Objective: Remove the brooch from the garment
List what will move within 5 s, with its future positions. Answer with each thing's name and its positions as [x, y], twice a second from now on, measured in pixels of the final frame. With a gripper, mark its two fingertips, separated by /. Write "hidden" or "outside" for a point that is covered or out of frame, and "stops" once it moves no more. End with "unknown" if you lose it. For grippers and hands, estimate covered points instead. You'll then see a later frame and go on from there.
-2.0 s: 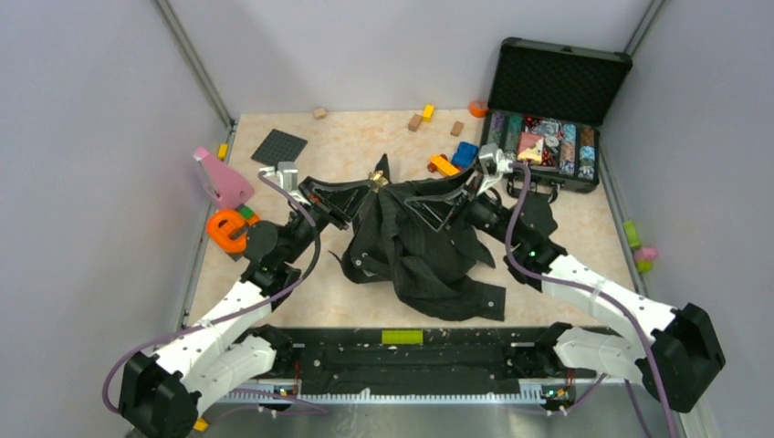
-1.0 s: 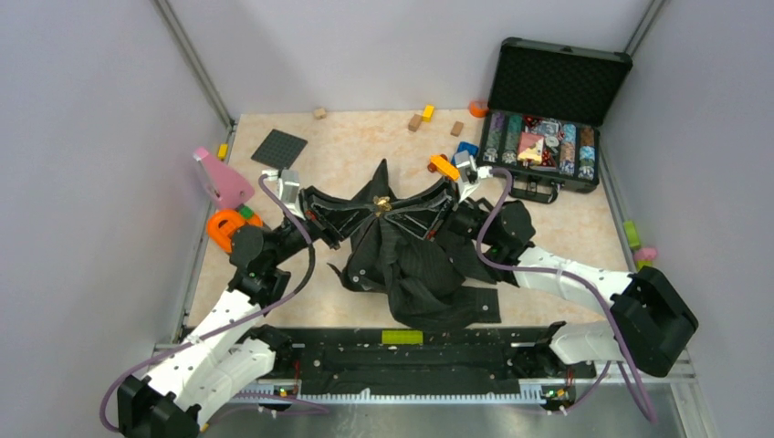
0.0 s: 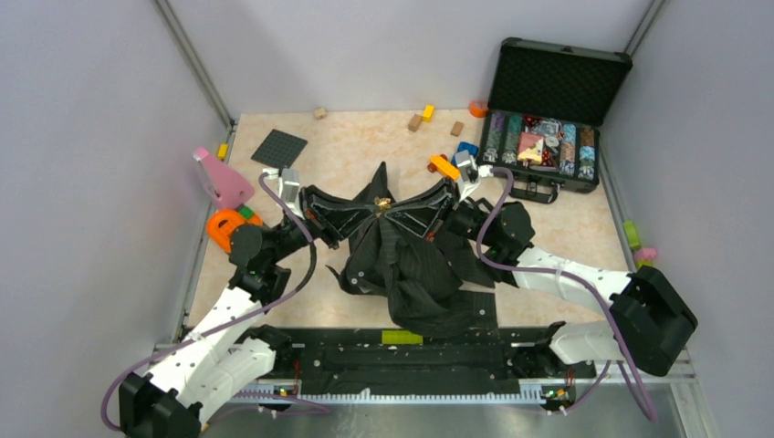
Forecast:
black garment: [414, 259] [414, 259] [414, 259] [415, 260] [414, 260] [415, 262] [416, 263] [397, 242] [356, 194] [334, 177] [333, 178]
gold brooch: [383, 205] [382, 201] [384, 201] [389, 208] [386, 205] [385, 211] [365, 195] [340, 183] [310, 174] [319, 172] [369, 189]
robot's left gripper: [378, 206]/[378, 206] [378, 204]/[378, 204] [379, 204]/[379, 204] [384, 206]/[384, 206] [378, 203]/[378, 203] [378, 208]/[378, 208] [364, 197]/[364, 197] [331, 178]/[331, 178] [289, 170]/[289, 170] [317, 174]/[317, 174] [366, 190]/[366, 190]
robot's right gripper: [384, 210]/[384, 208] [382, 207]/[382, 206] [382, 208]/[382, 206] [387, 219]/[387, 210] [385, 228]/[384, 213] [385, 222]/[385, 221] [396, 213]/[396, 213] [384, 199]/[384, 199] [326, 25]/[340, 11] [378, 202]/[389, 191] [388, 218]/[395, 198]

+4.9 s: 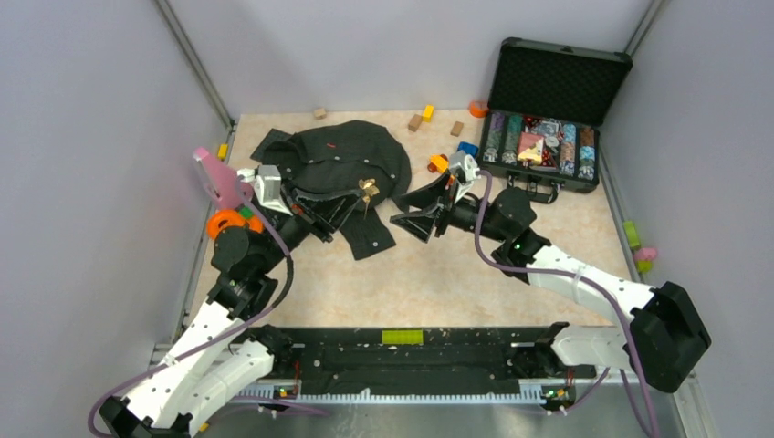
gold brooch: [368, 189] [373, 191] [374, 194] [375, 195] [381, 206] [389, 216] [391, 213] [388, 204] stops
robot's left gripper: [362, 188]/[362, 188] [367, 191]/[367, 191] [366, 193]/[366, 193] [367, 195]/[367, 195] [375, 208]/[375, 208] [383, 213]/[383, 213] [385, 207]/[385, 207] [382, 199]/[382, 199] stops
robot's right gripper: [390, 217]/[397, 199] [373, 220]/[378, 198] [367, 214]/[370, 193] [365, 214]/[368, 196] [371, 218]/[373, 209] [384, 237]/[387, 216] [394, 232]/[397, 215] [399, 218]/[400, 208] [395, 210]/[397, 203] [393, 207]/[394, 202] [390, 204]/[390, 201]

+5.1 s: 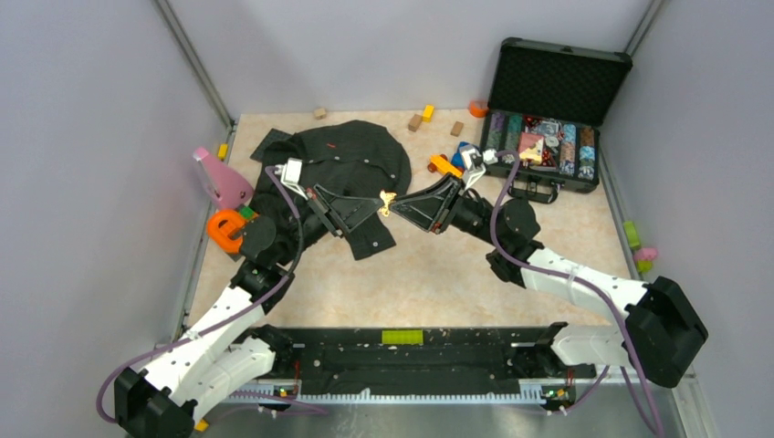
gold brooch: [386, 202] [386, 202] [382, 204] [385, 208] [388, 211] [390, 215] [391, 220] [395, 230] [387, 234] [381, 230] [374, 228]
robot's left gripper: [382, 200]/[382, 200] [382, 200]/[382, 200] [378, 202]/[378, 202] [374, 201]/[374, 201] [383, 209]/[383, 209] [385, 213]/[385, 213] [389, 218]/[389, 218] [393, 229]/[393, 229] [387, 236]/[387, 236] [377, 228]/[377, 228] [371, 225]/[371, 225]
robot's right gripper: [390, 204]/[390, 201] [389, 204]/[389, 202] [387, 204]/[387, 203] [389, 203]/[391, 199] [401, 206]/[406, 195] [405, 211]/[414, 202] [467, 205]/[502, 211] [494, 225]/[530, 229] [496, 231]/[530, 233] [500, 229]/[528, 232] [502, 226]/[526, 229]

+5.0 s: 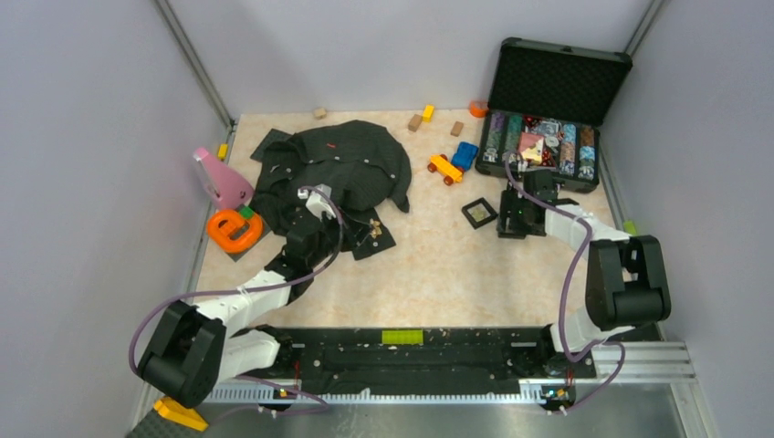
black-framed clear display box: [512, 225] [517, 226] [506, 230] [485, 235] [460, 237] [434, 239] [429, 238] [429, 236] [427, 233] stops
robot's left gripper: [371, 225]/[371, 225] [362, 229]/[362, 229] [359, 224]/[359, 224] [349, 232]/[372, 223] [378, 230]/[396, 231] [406, 235]/[417, 239] [415, 236]/[423, 239] [419, 238]/[423, 240] [416, 236]/[419, 237] [406, 239]/[414, 240] [413, 243]/[414, 243]
robot's right gripper: [500, 228]/[525, 231] [514, 226]/[539, 232] [500, 231]/[524, 236] [477, 246]/[499, 247] [435, 255]/[450, 248] [428, 248]/[441, 242] [427, 249]/[440, 243] [427, 244]/[441, 240] [430, 239]/[444, 236] stops

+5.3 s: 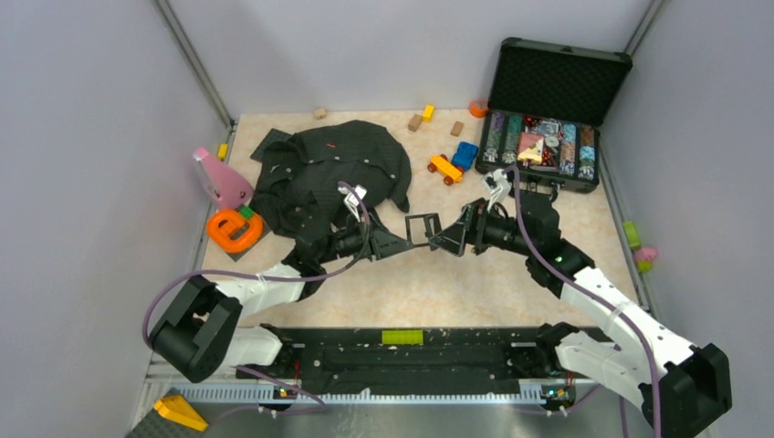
black-framed clear display box: [423, 230] [417, 228] [415, 230] [416, 230] [417, 229] [419, 229] [421, 230] [423, 231] [428, 235] [432, 239] [437, 243]
robot's left gripper: [412, 243]/[412, 243] [402, 243]/[402, 243] [401, 244]/[401, 244] [402, 244]/[402, 244] [403, 244]/[403, 244] [403, 240]/[403, 240] [403, 238]/[403, 238] [393, 243]/[413, 244] [361, 230]/[386, 230] [349, 221]/[373, 224] [355, 227]/[377, 231]
robot's right gripper: [430, 239]/[447, 233] [445, 237]/[459, 232] [437, 239]/[452, 233] [432, 244]/[443, 241] [433, 240]/[439, 239] [433, 237]/[435, 236] [433, 234]/[435, 234] [440, 239]/[442, 239] [447, 245]/[450, 245] [453, 250]/[456, 250] [456, 249]/[459, 249]

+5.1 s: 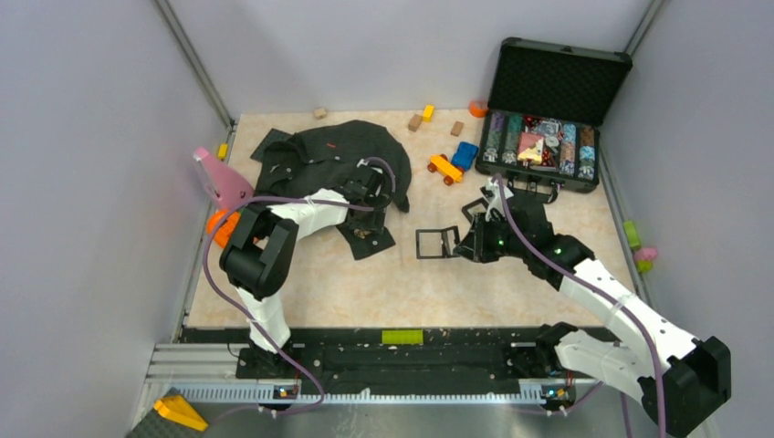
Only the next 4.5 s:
gold brooch: [363, 233] [362, 236] [361, 238] [380, 240] [404, 243] [427, 257] [426, 258] [426, 259] [431, 263] [433, 265]
black-framed clear display box: [438, 243] [437, 244] [437, 244] [436, 244] [435, 243] [431, 246] [431, 252] [432, 255] [433, 259] [434, 261]
robot's left gripper: [355, 227]/[377, 230] [357, 228]/[373, 230] [357, 232]/[364, 232] [365, 230]/[372, 230] [408, 236]/[414, 236] [427, 247]/[433, 249] [425, 246]/[432, 249] [426, 249]/[433, 252] [423, 250]/[438, 258] [408, 249]/[423, 255]

